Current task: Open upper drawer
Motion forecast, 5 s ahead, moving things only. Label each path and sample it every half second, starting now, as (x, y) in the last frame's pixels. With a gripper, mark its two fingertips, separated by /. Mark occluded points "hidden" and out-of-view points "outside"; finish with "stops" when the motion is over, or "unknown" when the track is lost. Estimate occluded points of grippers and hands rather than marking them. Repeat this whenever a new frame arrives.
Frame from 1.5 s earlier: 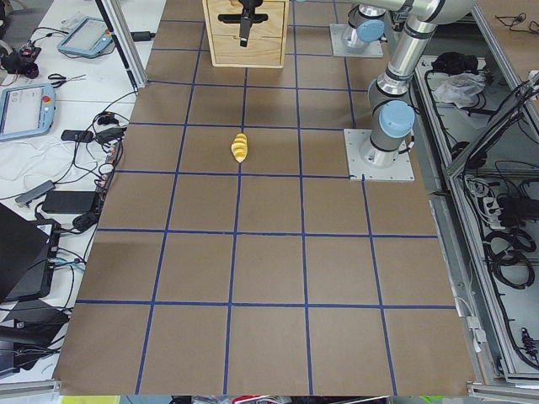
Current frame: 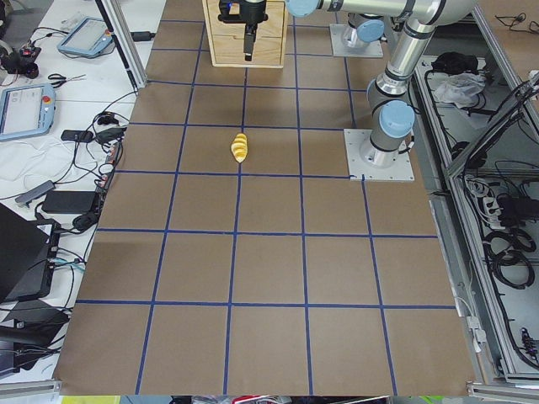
black gripper: (248, 61)/(248, 57) (241, 61)/(241, 58) (234, 46)/(234, 43) (236, 41)/(236, 38) (239, 39)/(239, 35) (241, 38)/(241, 35) (242, 42)/(242, 39) (242, 46)/(242, 42) (240, 49)/(240, 46) (238, 52)/(238, 49) (236, 56)/(236, 53)

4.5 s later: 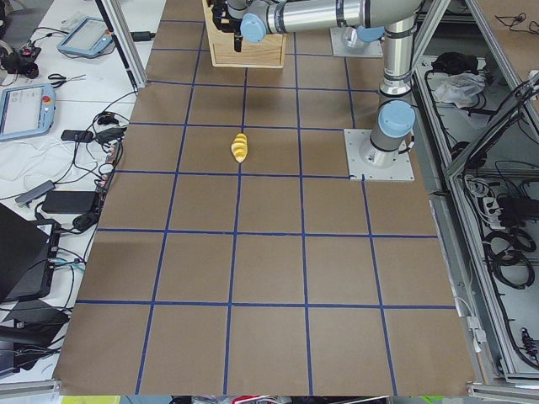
wooden drawer with black handle: (245, 24) (244, 27) (244, 30) (244, 33) (244, 36) (244, 38) stops
black gripper: (237, 52)/(237, 49) (236, 56)/(236, 53) (235, 62)/(235, 58) (235, 67)/(235, 64) (234, 71)/(234, 68) (236, 71)/(236, 68) (238, 71)/(238, 67) (246, 66)/(246, 63) (254, 61)/(254, 57) (256, 59)/(256, 55) (257, 57)/(257, 54)

